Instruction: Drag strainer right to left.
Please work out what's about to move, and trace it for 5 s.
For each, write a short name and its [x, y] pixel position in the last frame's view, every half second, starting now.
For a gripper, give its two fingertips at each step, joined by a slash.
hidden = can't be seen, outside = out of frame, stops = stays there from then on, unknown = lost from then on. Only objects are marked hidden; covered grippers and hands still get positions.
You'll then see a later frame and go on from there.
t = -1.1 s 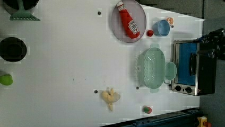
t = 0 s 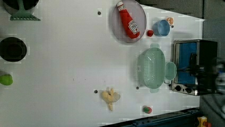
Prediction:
green oval strainer: [152, 68] [152, 68] [152, 68] [149, 68] [143, 69] [136, 69] [129, 69] [121, 69] [112, 68] [102, 67] [92, 69]
black robot gripper: [177, 70]/[184, 85] [150, 66]/[155, 80] [146, 58]/[148, 72] [141, 59]/[142, 74] [133, 60]/[135, 75] [126, 60]/[128, 76] [119, 60]/[120, 76] [110, 58]/[111, 75] [101, 56]/[102, 73] [89, 56]/[91, 73] [78, 60]/[82, 77]

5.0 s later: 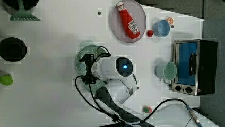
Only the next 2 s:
black robot gripper: [79, 61]/[82, 77] [74, 58]/[77, 76] [73, 58]/[76, 76] [101, 58]/[107, 76] [124, 49]/[133, 68]

